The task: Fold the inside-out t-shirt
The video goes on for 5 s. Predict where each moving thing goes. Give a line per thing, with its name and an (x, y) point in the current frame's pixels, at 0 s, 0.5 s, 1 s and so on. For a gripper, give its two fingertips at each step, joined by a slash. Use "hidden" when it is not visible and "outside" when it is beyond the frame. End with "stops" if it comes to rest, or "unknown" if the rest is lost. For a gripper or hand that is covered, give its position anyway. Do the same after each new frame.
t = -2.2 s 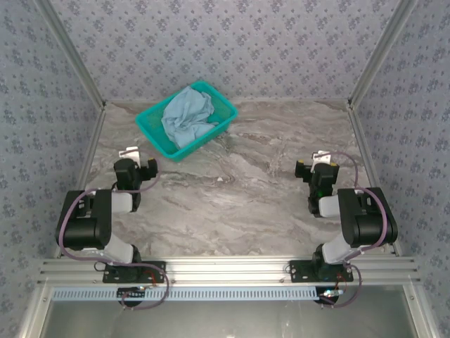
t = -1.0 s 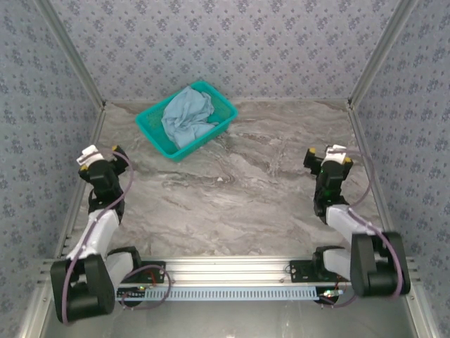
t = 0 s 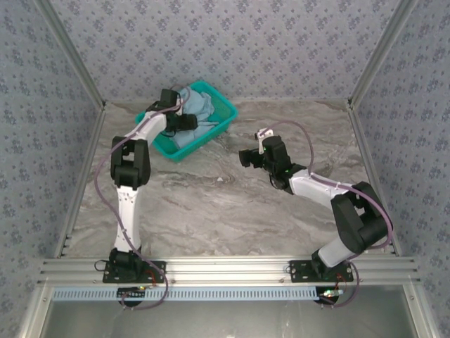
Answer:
teal plastic basket: (186, 120) (187, 120) (188, 120) (188, 120) (188, 120) (167, 127) (127, 134) (107, 127) stops
light blue t-shirt: (188, 118) (185, 109) (244, 91) (259, 130) (259, 162) (259, 162) (259, 162) (259, 162) (259, 162) (259, 162) (247, 147)
robot's left gripper: (178, 127)/(193, 125) (184, 111)/(185, 111) (219, 55)/(220, 56) (241, 130)/(258, 139) (197, 127)/(214, 136) (197, 137)/(202, 140) (148, 135)/(151, 136) (139, 117)/(155, 119) (208, 162)/(223, 165) (219, 165)/(219, 165) (186, 124)/(186, 124)
robot's right gripper: (244, 151)/(267, 146) (247, 151)/(271, 146) (275, 138)/(302, 137) (313, 135)/(345, 139) (280, 142)/(309, 141) (277, 143)/(305, 141) (269, 145)/(296, 142) (270, 159)/(294, 158) (264, 160)/(282, 159) (275, 148)/(276, 148) (304, 118)/(305, 118)

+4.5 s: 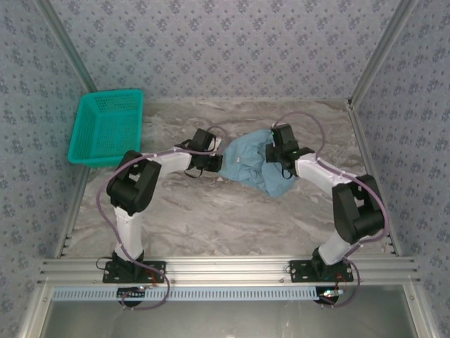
light blue t-shirt: (259, 162) (247, 147) (243, 140) (251, 142) (258, 145) (260, 155) (259, 162) (259, 162) (253, 158) (224, 152) (213, 118)
robot's left gripper: (219, 165)/(219, 165) (187, 125)/(187, 125) (146, 99)/(146, 99) (130, 96)/(130, 96) (159, 102)/(159, 102) (180, 159)/(180, 159) (181, 165)/(181, 165) (181, 163)/(181, 163) (177, 158)/(177, 158) (137, 115)/(137, 115) (132, 68)/(132, 68)
robot's right gripper: (275, 149)/(275, 149) (304, 119)/(304, 119) (322, 84)/(322, 84) (329, 74)/(330, 74) (340, 23)/(341, 23) (227, 101)/(244, 98) (247, 192)/(264, 186) (253, 236)/(267, 232) (265, 223)/(266, 223) (298, 124)/(299, 124) (328, 57)/(328, 57)

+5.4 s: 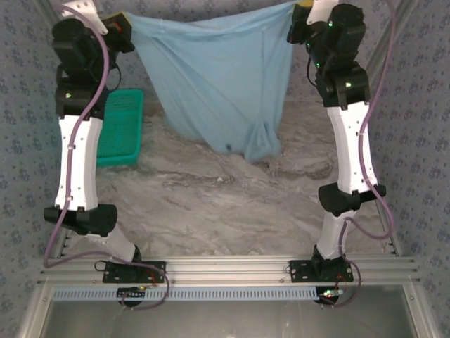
light blue t-shirt: (219, 75) (228, 111) (238, 148) (241, 162) (241, 162) (241, 162) (241, 162) (240, 160) (238, 158) (237, 155) (236, 150)
robot's left gripper: (122, 16)/(122, 16) (146, 110)/(146, 110) (185, 213)/(190, 211) (193, 185)/(207, 187) (254, 212)/(258, 224) (261, 214)/(263, 220) (259, 210)/(259, 210) (254, 183)/(254, 183) (251, 163)/(251, 163) (250, 152)/(250, 152) (251, 147)/(251, 147)
robot's right gripper: (301, 3)/(302, 3) (276, 84)/(277, 84) (293, 195)/(299, 196) (280, 176)/(293, 179) (287, 175)/(299, 179) (287, 178)/(300, 182) (288, 176)/(300, 180) (261, 198)/(271, 195) (241, 205)/(244, 202) (230, 186)/(233, 184) (245, 169)/(248, 168)

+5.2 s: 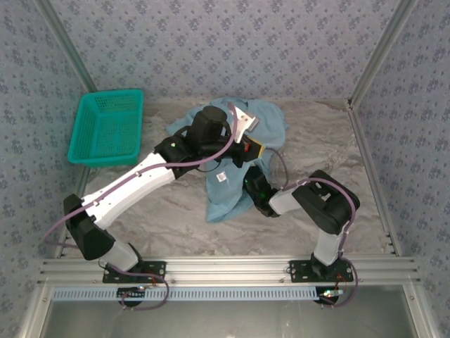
light blue t-shirt: (236, 149) (244, 149) (255, 151) (255, 153) (253, 155) (252, 153) (251, 146) (251, 148) (251, 152) (252, 155) (250, 157)
robot's left gripper: (262, 148)/(262, 148) (280, 159)/(280, 159) (288, 172)/(288, 172) (282, 171)/(282, 171) (265, 153)/(265, 153) (203, 109)/(203, 109) (162, 106)/(162, 106) (179, 128)/(179, 128) (188, 136)/(202, 137) (231, 135)/(238, 143) (228, 130)/(228, 130)
robot's right gripper: (239, 166)/(242, 165) (238, 159)/(242, 158) (240, 151)/(249, 150) (240, 146)/(252, 147) (246, 150)/(249, 151) (254, 164)/(255, 164) (249, 154)/(250, 154) (230, 146)/(231, 146) (233, 157)/(233, 157) (232, 160)/(232, 160) (234, 165)/(234, 165)

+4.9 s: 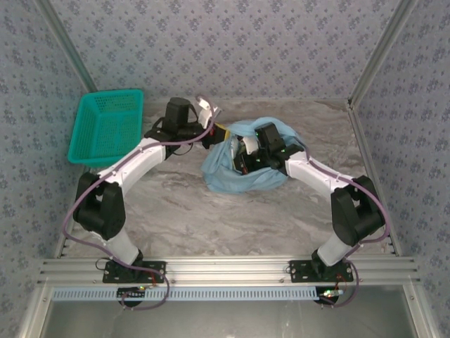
light blue t-shirt: (252, 156) (240, 165) (234, 167) (227, 152) (230, 151) (234, 154) (237, 146) (237, 140) (235, 162) (240, 166) (226, 140)
robot's left gripper: (228, 132)/(228, 132) (219, 112)/(219, 112) (209, 136)/(209, 136) (189, 129)/(192, 129) (200, 148)/(215, 154) (251, 162)/(252, 163) (259, 186)/(259, 186) (224, 167)/(234, 181) (204, 136)/(219, 140) (225, 147)/(235, 147) (202, 120)/(202, 120)
robot's right gripper: (234, 164)/(234, 164) (226, 173)/(226, 173) (230, 132)/(230, 132) (218, 106)/(218, 106) (223, 96)/(223, 96) (224, 102)/(225, 102) (235, 85)/(235, 85) (241, 70)/(241, 70) (249, 105)/(249, 105) (253, 109)/(254, 109) (277, 96)/(277, 95)

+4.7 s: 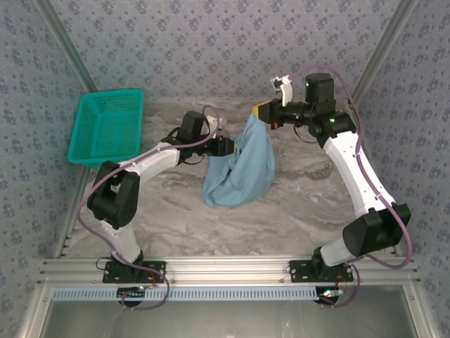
light blue t-shirt: (241, 167) (219, 127) (223, 174) (224, 179) (225, 184) (225, 180) (227, 173) (227, 170) (226, 170) (233, 179) (238, 184)
robot's left gripper: (233, 148)/(236, 148) (173, 100)/(173, 100) (183, 164)/(186, 163) (214, 156)/(227, 162) (231, 169)/(241, 176) (236, 137)/(236, 137) (226, 126)/(226, 126) (229, 131)/(229, 131) (219, 131)/(219, 131) (193, 151)/(209, 152) (226, 178)/(239, 185)
robot's right gripper: (254, 110)/(254, 109) (280, 93)/(280, 92) (277, 144)/(277, 144) (257, 187)/(257, 187) (269, 202)/(270, 202) (273, 181)/(274, 181) (282, 156)/(284, 156) (248, 177)/(264, 166) (242, 161)/(242, 161) (250, 156)/(250, 156) (254, 153)/(255, 153)

